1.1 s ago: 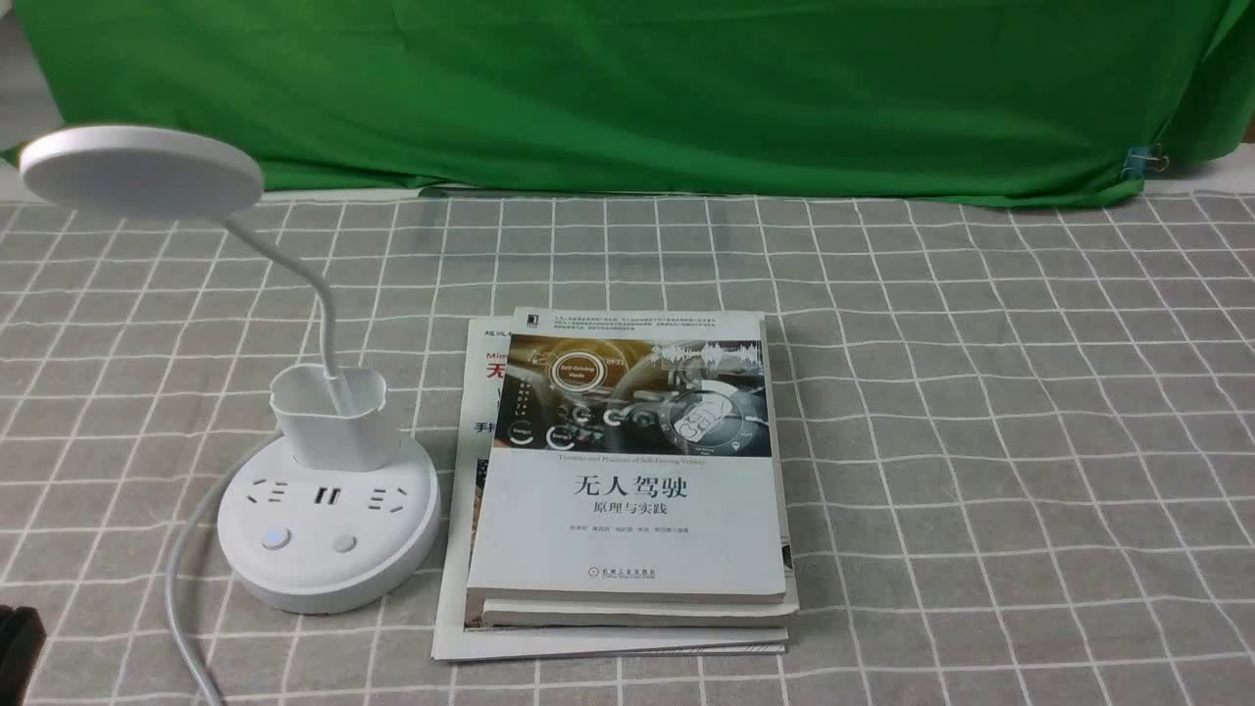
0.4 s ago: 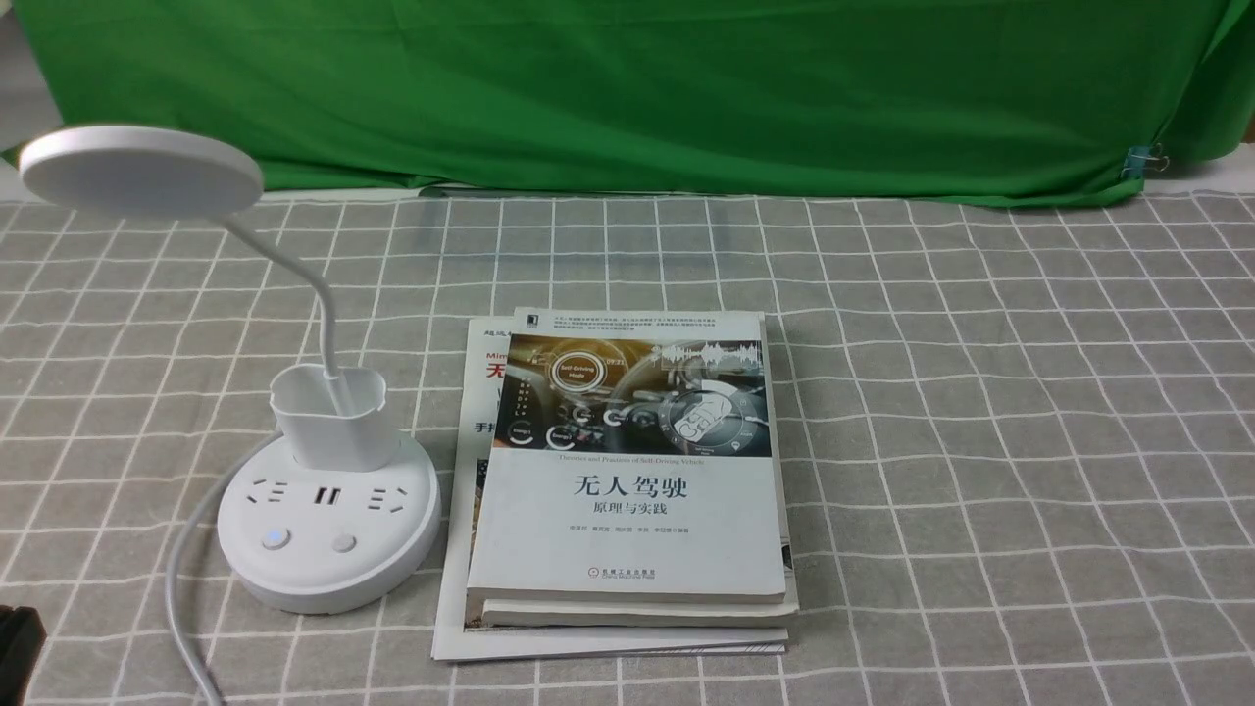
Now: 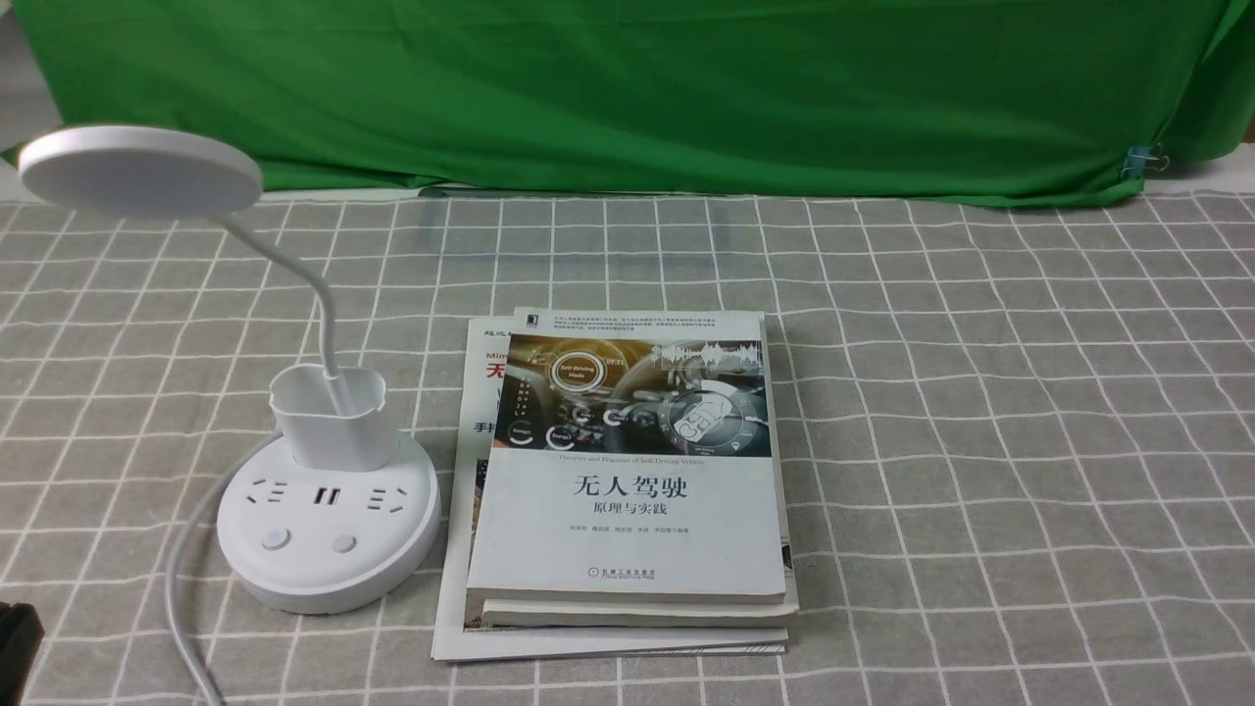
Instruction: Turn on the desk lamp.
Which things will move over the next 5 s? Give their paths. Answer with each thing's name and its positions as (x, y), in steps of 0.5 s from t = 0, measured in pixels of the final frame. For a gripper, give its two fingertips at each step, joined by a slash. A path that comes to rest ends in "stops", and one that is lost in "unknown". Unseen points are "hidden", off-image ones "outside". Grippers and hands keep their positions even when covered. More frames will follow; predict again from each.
robot's left gripper: (4, 621)/(9, 621) outside outside outside outside (64, 468)/(68, 467) (180, 550)/(184, 550) (309, 588)/(312, 589) (337, 508)/(340, 509) (344, 531)/(346, 532) (349, 528)/(352, 529)

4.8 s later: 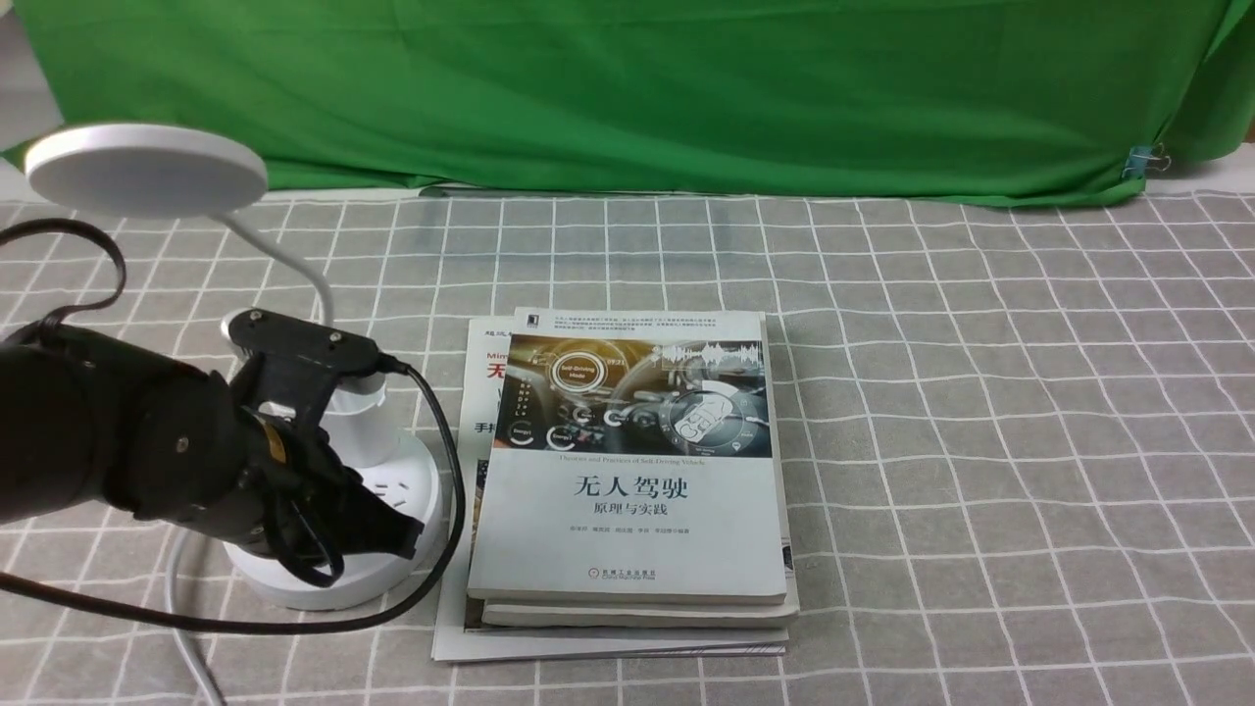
robot's left gripper: (352, 534)/(355, 535) (286, 542)/(289, 543) (167, 554)/(171, 555) (3, 574)/(8, 575) (3, 574)/(8, 575) (41, 527)/(46, 528) (50, 647)/(54, 648) stops

